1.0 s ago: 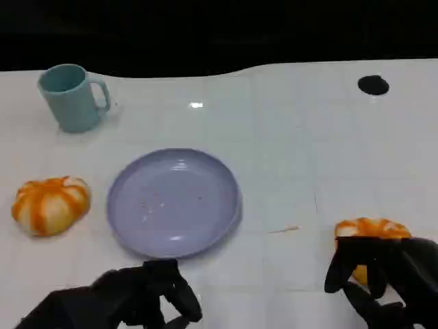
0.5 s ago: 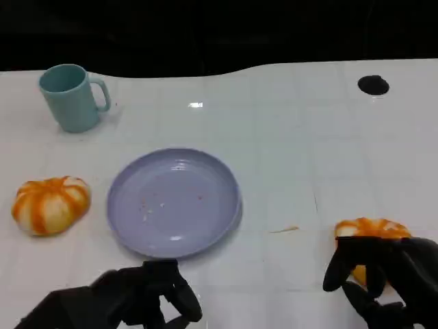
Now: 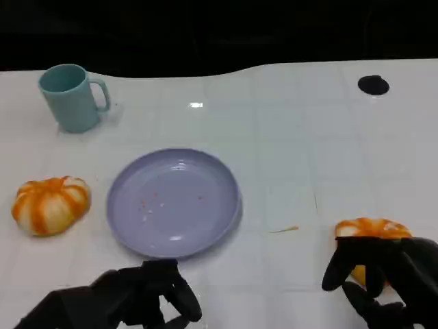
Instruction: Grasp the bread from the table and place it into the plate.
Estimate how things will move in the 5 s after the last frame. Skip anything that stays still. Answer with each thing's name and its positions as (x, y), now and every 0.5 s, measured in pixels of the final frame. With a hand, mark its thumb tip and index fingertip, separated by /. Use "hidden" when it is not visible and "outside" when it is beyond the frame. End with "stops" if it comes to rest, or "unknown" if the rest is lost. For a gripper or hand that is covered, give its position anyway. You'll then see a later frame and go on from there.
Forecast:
orange striped bread bun: (374, 251) (374, 251) (374, 251) (374, 251) (371, 249) (364, 240) (341, 223) (297, 204) (253, 184) (221, 187) (197, 206)
left robot hand: (185, 319)/(197, 317) (185, 319)/(197, 317) (185, 319)/(197, 317) (185, 319)/(197, 317) (186, 319)/(198, 317) (187, 319)/(199, 317) (188, 319)/(200, 318) (191, 320)/(204, 318) (194, 321)/(207, 319) (198, 324)/(210, 322) (202, 327)/(214, 327)
right robot hand: (344, 284)/(328, 286) (352, 281)/(328, 259) (366, 288)/(338, 226) (369, 296)/(346, 218) (362, 289)/(342, 224) (349, 270)/(332, 219) (321, 250)/(310, 207) (278, 231)/(267, 193) (235, 213)/(224, 178) (210, 212)/(195, 170) (197, 223)/(175, 166)

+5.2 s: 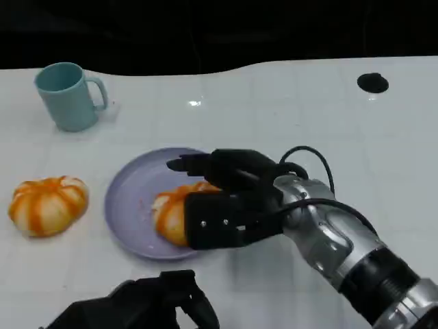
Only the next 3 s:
left robot hand: (203, 328)/(215, 328) (203, 328)/(215, 328) (204, 325)/(216, 323) (202, 325)/(214, 323) (200, 324)/(212, 322) (195, 322)/(207, 320) (193, 320)/(205, 317)
right robot hand: (192, 228)/(168, 164) (195, 234)/(171, 172) (233, 244)/(206, 185) (287, 251)/(267, 231) (351, 270)/(329, 278) (362, 283)/(340, 288) (355, 286)/(333, 291)

